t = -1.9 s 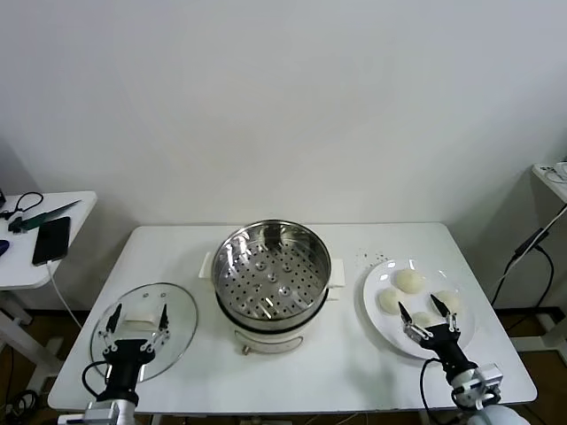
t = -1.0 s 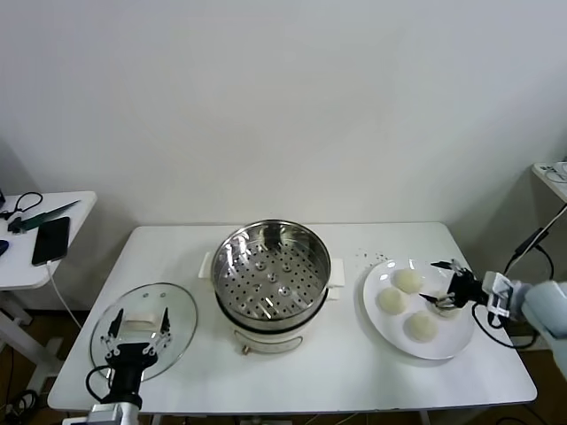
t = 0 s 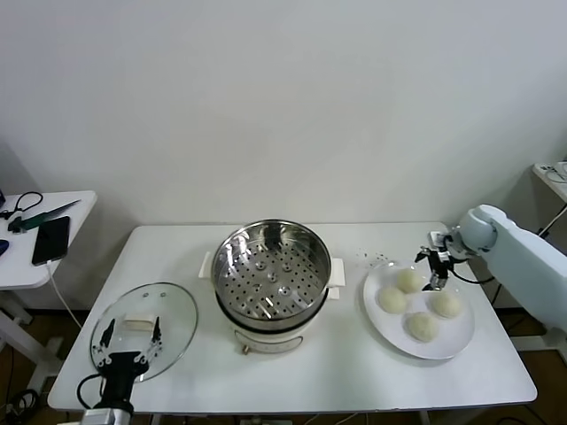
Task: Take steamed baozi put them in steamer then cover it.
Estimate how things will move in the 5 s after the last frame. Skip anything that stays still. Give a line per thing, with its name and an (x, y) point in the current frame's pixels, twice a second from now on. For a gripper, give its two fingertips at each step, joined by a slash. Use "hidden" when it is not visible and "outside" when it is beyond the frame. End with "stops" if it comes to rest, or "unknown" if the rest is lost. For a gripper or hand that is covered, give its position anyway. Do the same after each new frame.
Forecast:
white baozi: (408, 281) (407, 280) (406, 280) (400, 263) (371, 232) (314, 222) (280, 240) (274, 252) stops
robot's left gripper: (113, 320)/(157, 318) (111, 322)/(154, 319) (111, 324)/(154, 321) (110, 326)/(153, 323) (110, 328)/(154, 324) (112, 329)/(155, 326) (113, 328)/(156, 325) (114, 328)/(158, 325) stops
robot's right gripper: (416, 264)/(422, 292) (409, 267)/(416, 294) (407, 271)/(413, 293) (399, 254)/(407, 276) (352, 208)/(370, 229) (289, 216)/(316, 227) (261, 242)/(289, 244) (260, 255)/(291, 255) (260, 246)/(292, 248) (294, 216)/(324, 232) (367, 222)/(378, 253)

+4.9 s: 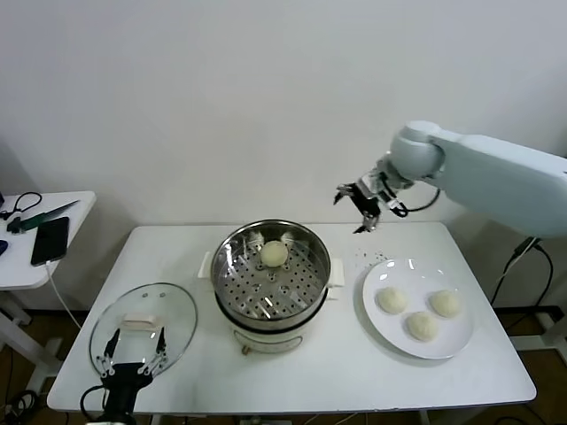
white baozi: (392, 300) (392, 300) (392, 300) (392, 300) (380, 272) (368, 245) (347, 225) (291, 238) (256, 251) (253, 264) (250, 278)
robot's left gripper: (119, 330)/(162, 327) (115, 332)/(159, 330) (116, 334)/(159, 332) (116, 336)/(160, 334) (116, 338)/(159, 336) (118, 339)/(162, 336) (123, 338)/(167, 337) (125, 336)/(169, 336) (123, 337)/(168, 337) stops
robot's right gripper: (355, 212)/(369, 242) (391, 262)/(399, 292) (397, 286)/(404, 316) (393, 287)/(400, 316) (391, 290)/(397, 313) (381, 250)/(386, 273) (334, 203)/(339, 227) (270, 218)/(277, 244) (251, 253)/(259, 278) (248, 263)/(257, 292) (258, 250)/(268, 280)

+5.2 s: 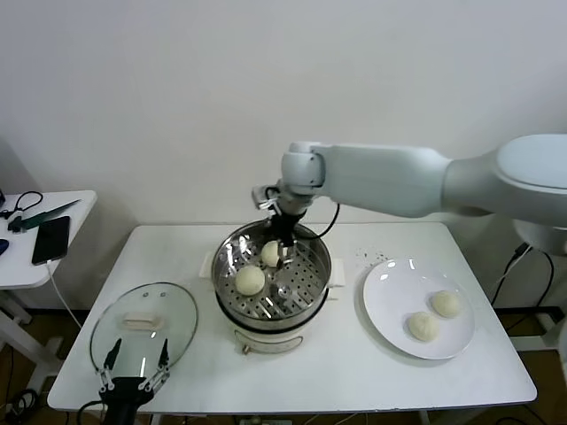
white baozi: (423, 326) (423, 326) (423, 326) (423, 326) (423, 326) (415, 308) (404, 282) (368, 243) (304, 245) (280, 282) (277, 300)
robot's right gripper: (278, 235)/(289, 265) (352, 234)/(364, 265) (404, 284)/(416, 316) (424, 310)/(436, 342) (422, 312)/(433, 344) (419, 314)/(429, 340) (403, 283)/(417, 307) (349, 232)/(374, 248) (286, 247)/(316, 251) (265, 285)/(296, 283) (261, 303)/(293, 299)

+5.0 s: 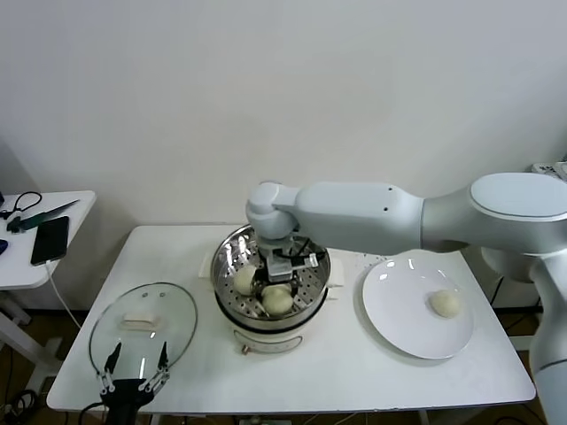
white baozi: (446, 304) (446, 304) (446, 304) (446, 304) (446, 304) (446, 304) (445, 302) (444, 298) (437, 287) (384, 237) (326, 224)
robot's left gripper: (120, 343)/(165, 342) (122, 342)/(166, 341) (125, 341)/(170, 341) (126, 341)/(171, 340) (127, 344)/(171, 343) (125, 346)/(169, 345) (124, 349)/(168, 348) (126, 350)/(170, 349) (131, 349)/(174, 349) (143, 344)/(186, 344) (156, 338)/(198, 340)
robot's right gripper: (261, 302)/(293, 299) (257, 292)/(293, 289) (283, 239)/(318, 248) (361, 219)/(381, 248) (427, 263)/(439, 294) (451, 284)/(460, 315) (446, 290)/(454, 320) (443, 291)/(451, 318) (435, 278)/(441, 302) (380, 223)/(385, 247) (322, 213)/(328, 238)

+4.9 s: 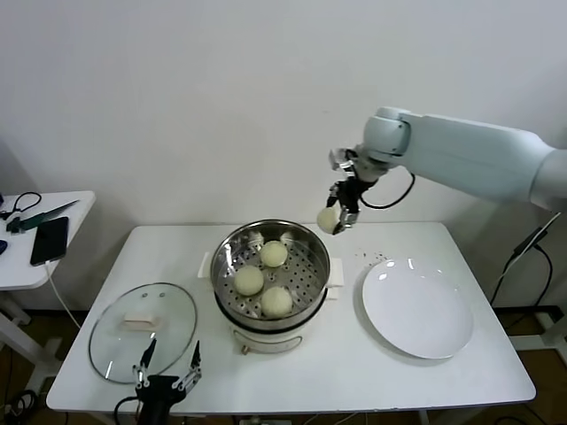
white baozi: (330, 220) (300, 243) (302, 263) (300, 273) stops
robot's left gripper: (156, 339)/(197, 341) (154, 337)/(195, 339) (151, 338)/(192, 340) (150, 338)/(191, 340) (148, 336)/(190, 338) (143, 332)/(186, 335) (134, 327)/(179, 330) (117, 311)/(159, 324) (137, 301)/(153, 325) (138, 305)/(142, 329) (134, 294)/(138, 317)
robot's right gripper: (328, 212)/(334, 236) (299, 234)/(308, 259) (302, 254)/(311, 279) (298, 258)/(308, 287) (296, 244)/(306, 274) (299, 215)/(300, 248) (335, 195)/(317, 224) (380, 214)/(354, 232) (414, 247)/(385, 259) (422, 263)/(392, 272) (421, 269)/(392, 278)

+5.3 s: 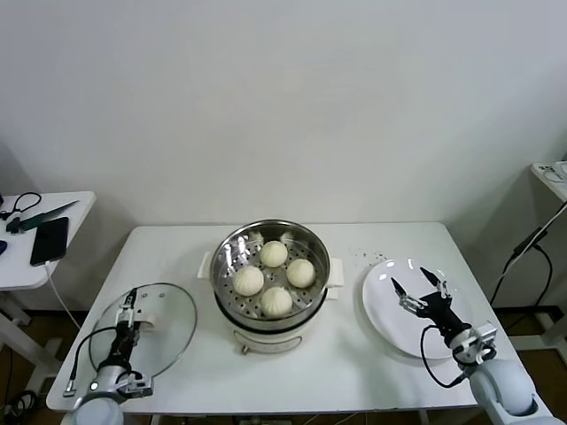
glass lid with white handle: (144, 332) (144, 332) (139, 332) (113, 321) (152, 298) (191, 276) (232, 258) (262, 264) (269, 270) stops
robot's left gripper: (135, 289)/(140, 310) (139, 295)/(142, 306) (141, 299)/(142, 301) (114, 285)/(115, 287) (102, 252)/(104, 255) (163, 233)/(164, 235) (227, 218)/(228, 221) (261, 224)/(261, 226) (268, 229)/(269, 231) (269, 231)/(269, 233) (270, 233)/(271, 236)
robot's right gripper: (420, 272)/(391, 282) (414, 275)/(385, 286) (413, 275)/(384, 287) (416, 272)/(387, 284) (413, 269)/(385, 282) (413, 264)/(385, 276) (420, 266)/(392, 277) (430, 270)/(401, 282) (432, 271)/(403, 283) stops

